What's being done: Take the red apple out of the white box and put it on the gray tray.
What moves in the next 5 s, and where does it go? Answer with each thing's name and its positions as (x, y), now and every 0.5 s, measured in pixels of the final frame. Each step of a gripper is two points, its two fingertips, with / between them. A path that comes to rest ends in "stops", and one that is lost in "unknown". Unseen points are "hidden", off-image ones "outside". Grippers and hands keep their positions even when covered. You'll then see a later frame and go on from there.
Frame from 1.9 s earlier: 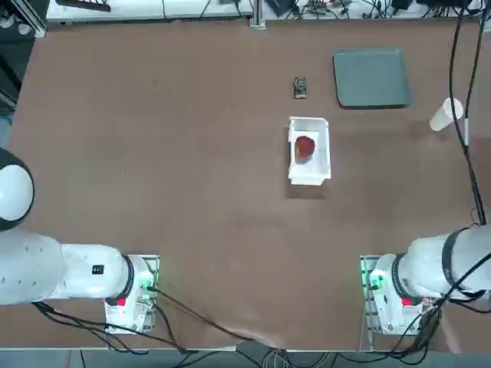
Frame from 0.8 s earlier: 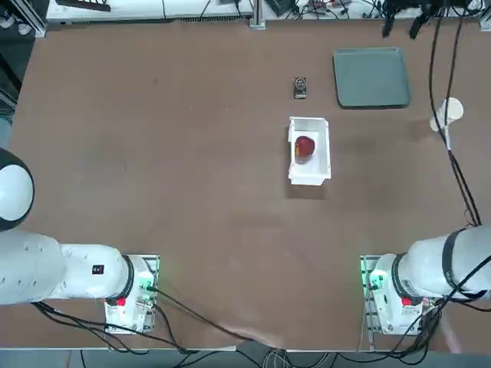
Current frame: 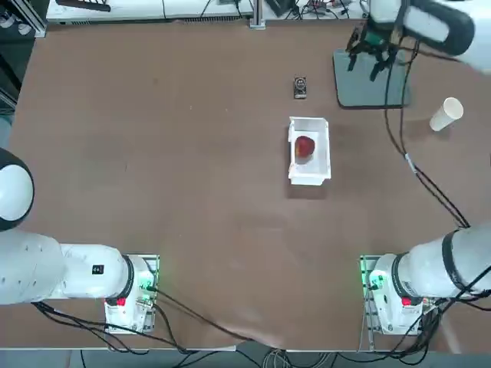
right gripper: (349, 71)/(372, 81) (344, 79)/(364, 95) (348, 79)/(366, 94) (336, 83)/(348, 102) (322, 97)/(327, 120) (311, 110)/(314, 132) (310, 124)/(314, 146) (309, 129)/(312, 150) (308, 133)/(311, 154) stops

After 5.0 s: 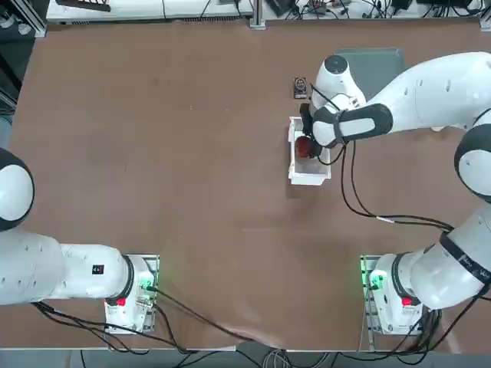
red apple: (305, 146) (305, 146) (305, 146) (305, 146) (305, 146) (305, 146) (305, 146) (304, 145) (304, 138) (307, 132) (314, 117)
right gripper: (308, 136)/(311, 157) (307, 137)/(310, 158) (307, 137)/(310, 159) (307, 137)/(310, 159) (305, 138)/(308, 159) (304, 139)/(307, 159) (304, 140)/(307, 159) (303, 138)/(307, 157) (304, 131)/(309, 150) (308, 125)/(314, 144) (313, 110)/(321, 130)

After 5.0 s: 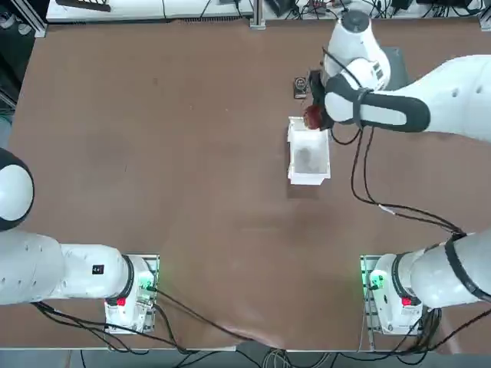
red apple: (314, 117) (335, 86) (357, 59) (367, 56) (377, 52) (370, 64) stops
right gripper: (313, 110)/(321, 130) (331, 79)/(344, 96) (351, 51)/(367, 66) (360, 49)/(376, 60) (370, 48)/(385, 54) (364, 59)/(378, 65) (364, 61)/(379, 67) (363, 60)/(380, 66) (365, 49)/(382, 54) (371, 24)/(390, 27) outside

